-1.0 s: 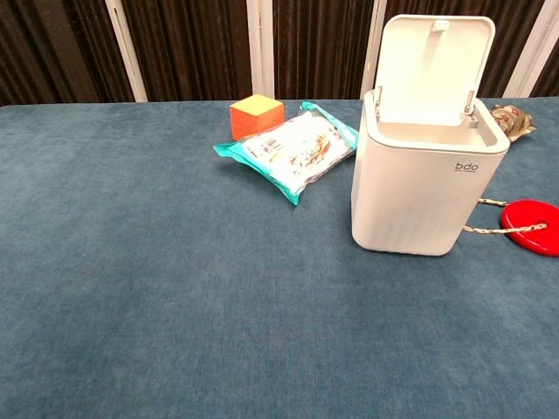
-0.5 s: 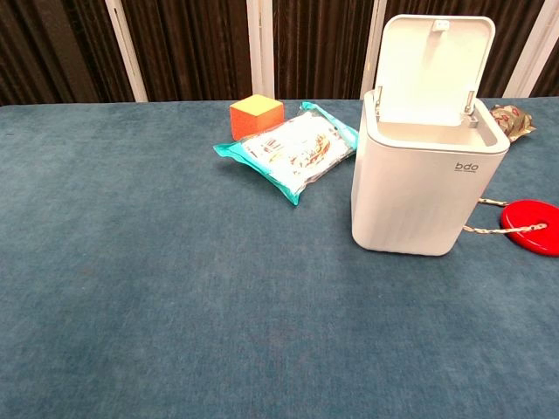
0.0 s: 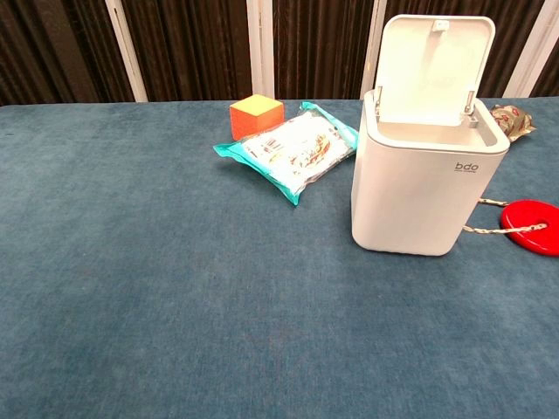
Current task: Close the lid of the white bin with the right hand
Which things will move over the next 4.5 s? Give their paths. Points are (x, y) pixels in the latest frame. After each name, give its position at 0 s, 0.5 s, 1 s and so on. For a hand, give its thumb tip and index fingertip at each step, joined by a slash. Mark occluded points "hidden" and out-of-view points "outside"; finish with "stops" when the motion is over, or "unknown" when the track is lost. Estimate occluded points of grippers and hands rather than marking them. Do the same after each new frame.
white bin lid: (431, 70) (431, 70) (431, 70) (432, 71) (433, 80) (435, 93) (432, 112) (428, 117) stops
right robot hand: outside outside outside (515, 21)/(467, 23) (494, 49)/(444, 45) (496, 75)/(438, 76) (497, 115)/(436, 118) (490, 136)/(431, 136) (512, 108)/(455, 97) (548, 63)/(493, 36)

